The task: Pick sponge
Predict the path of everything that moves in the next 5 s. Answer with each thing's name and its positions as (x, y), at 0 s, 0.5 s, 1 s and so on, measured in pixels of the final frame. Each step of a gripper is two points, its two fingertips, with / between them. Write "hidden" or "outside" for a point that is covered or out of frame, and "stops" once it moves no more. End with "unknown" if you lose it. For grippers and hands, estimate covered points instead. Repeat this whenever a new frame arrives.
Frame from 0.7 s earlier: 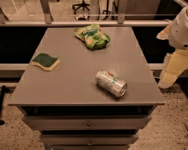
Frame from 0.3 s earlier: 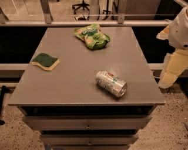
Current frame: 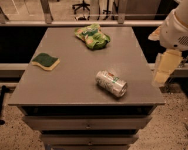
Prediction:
green and yellow sponge: (46, 62) (46, 62) (46, 62) (46, 62) (46, 62) (46, 62) (46, 62) (46, 62) (45, 62) (46, 61) (47, 57)
robot gripper: (157, 86)/(149, 38) (129, 83)/(124, 40) (114, 82)/(111, 41) (99, 82)/(99, 44) (74, 83)/(78, 48) (56, 78)/(63, 46) (46, 75)/(55, 46) (42, 74)/(52, 47) (43, 72)/(51, 52) (46, 69)/(51, 56) (48, 65)/(52, 53)

